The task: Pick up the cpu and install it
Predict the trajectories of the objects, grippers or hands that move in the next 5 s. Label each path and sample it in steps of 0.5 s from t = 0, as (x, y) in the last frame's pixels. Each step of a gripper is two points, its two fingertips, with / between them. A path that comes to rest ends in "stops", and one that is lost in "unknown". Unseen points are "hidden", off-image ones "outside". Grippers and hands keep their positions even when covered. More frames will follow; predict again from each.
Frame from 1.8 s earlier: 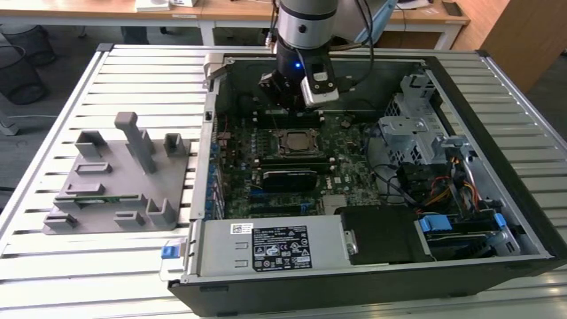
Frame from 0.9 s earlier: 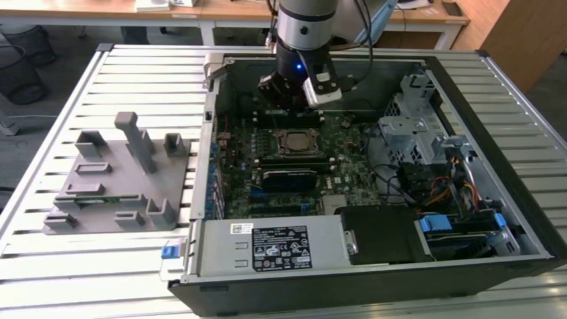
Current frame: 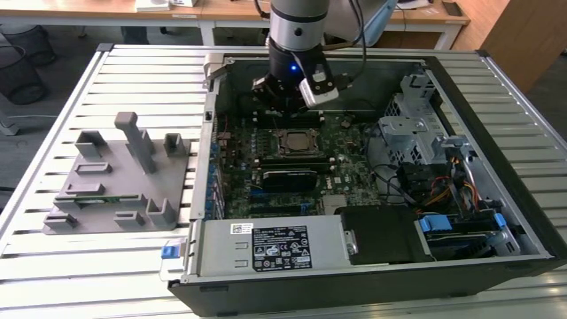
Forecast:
gripper: (286, 127)/(286, 127) (280, 128)/(280, 128) (280, 128)/(280, 128) (279, 128)/(279, 128) (275, 127)/(275, 127) (270, 126)/(270, 126) (267, 122)/(266, 122) (265, 117)/(265, 117) (265, 114)/(264, 114) (266, 114)/(265, 114) (274, 114)/(273, 114)

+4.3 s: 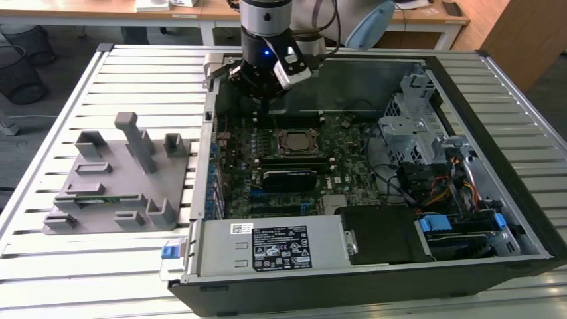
metal CPU socket lever: (272, 119) (277, 120) (282, 121) (286, 122) (291, 123) stops
gripper: (265, 114)/(264, 114) (270, 114)/(269, 114) (280, 114)/(280, 114) (285, 113)/(285, 113) (286, 114)/(286, 114) (292, 115)/(291, 115) (293, 118)/(292, 118) (292, 119)/(292, 119) (295, 119)/(294, 119) stops

